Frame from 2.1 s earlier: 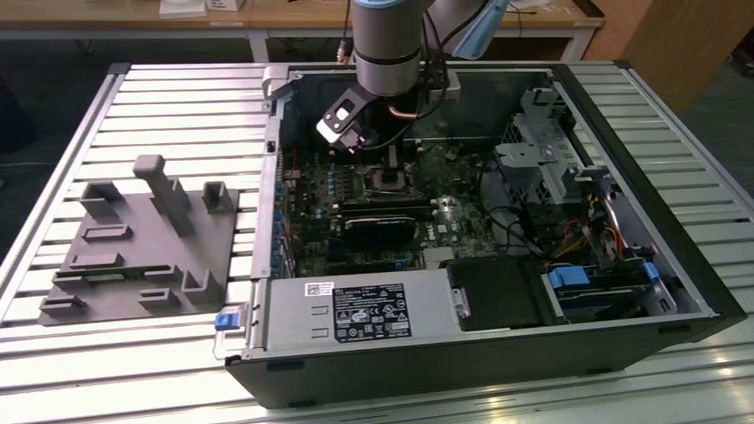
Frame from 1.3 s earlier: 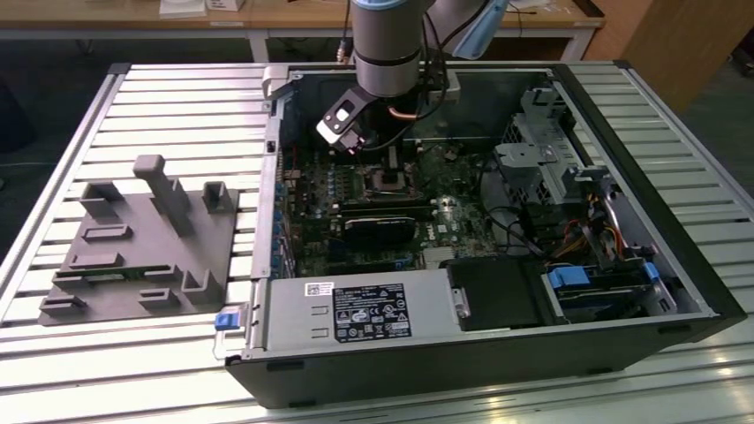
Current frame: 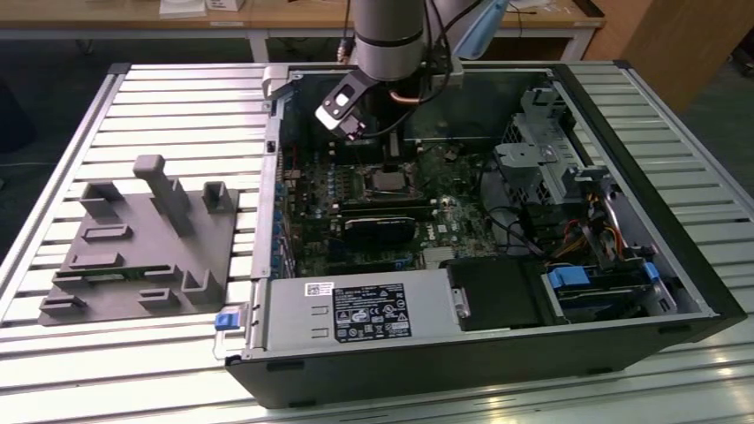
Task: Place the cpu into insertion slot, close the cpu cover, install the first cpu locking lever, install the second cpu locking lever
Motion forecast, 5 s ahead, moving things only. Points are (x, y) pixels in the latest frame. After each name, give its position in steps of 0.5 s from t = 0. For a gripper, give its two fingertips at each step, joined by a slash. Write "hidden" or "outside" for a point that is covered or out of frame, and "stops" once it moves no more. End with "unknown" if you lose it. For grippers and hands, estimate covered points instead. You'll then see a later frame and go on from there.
gripper: (391, 178)/(391, 178) (392, 172)/(392, 172) (392, 167)/(392, 167) (392, 166)/(392, 166) (392, 166)/(392, 166) (392, 166)/(392, 166) (393, 163)/(393, 163) (393, 161)/(393, 161) (394, 161)/(394, 161) (399, 161)/(399, 161) (406, 160)/(406, 160)

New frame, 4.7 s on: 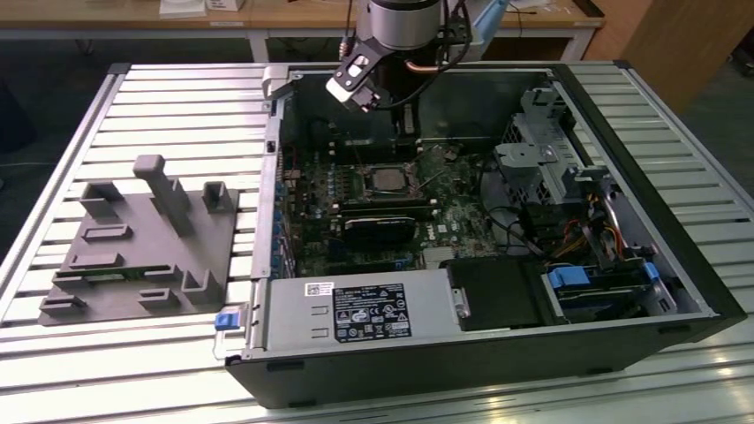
gripper: (402, 161)/(402, 160) (409, 160)/(409, 160) (417, 160)/(417, 159) (426, 159)/(426, 159) (435, 159)/(435, 158) (444, 158)/(444, 158) (452, 158)/(452, 157) (456, 158)/(456, 158) (456, 161)/(456, 160) (453, 164)/(453, 164) (451, 166)/(451, 166)

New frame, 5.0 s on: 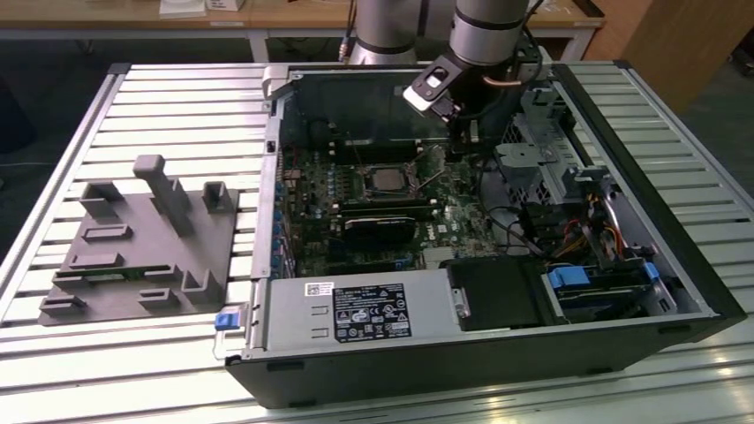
metal CPU socket cover: (429, 166) (429, 166) (429, 166) (429, 166) (429, 166) (427, 164) (424, 163) (420, 161) (414, 160) (410, 161) (406, 162)
gripper: (451, 166)/(451, 166) (451, 167)/(450, 167) (450, 168)/(450, 168) (449, 168)/(449, 168) (446, 168)/(445, 168) (442, 168)/(442, 168) (437, 169)/(437, 168) (431, 169)/(431, 169) (424, 170)/(424, 169) (420, 170)/(419, 170) (415, 170)/(415, 170)

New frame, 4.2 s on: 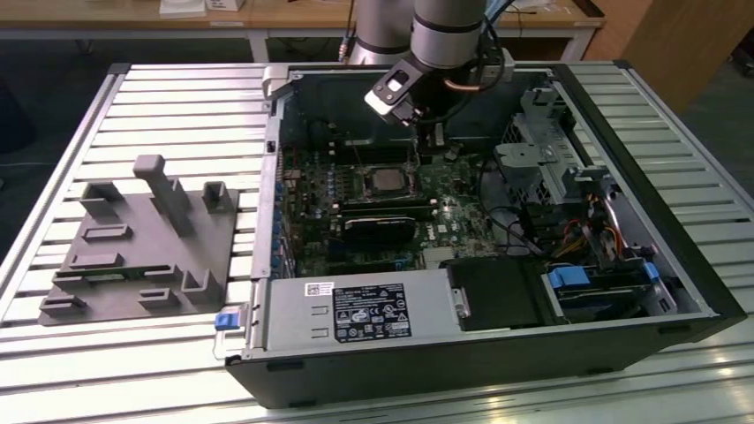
metal CPU socket cover: (412, 160) (408, 161) (404, 162) (400, 163) (396, 166) (393, 170) (391, 175) stops
gripper: (422, 170)/(422, 169) (418, 170)/(418, 170) (413, 170)/(413, 170) (408, 171)/(408, 171) (403, 173)/(402, 172) (398, 175)/(398, 175) (394, 177)/(394, 177) stops

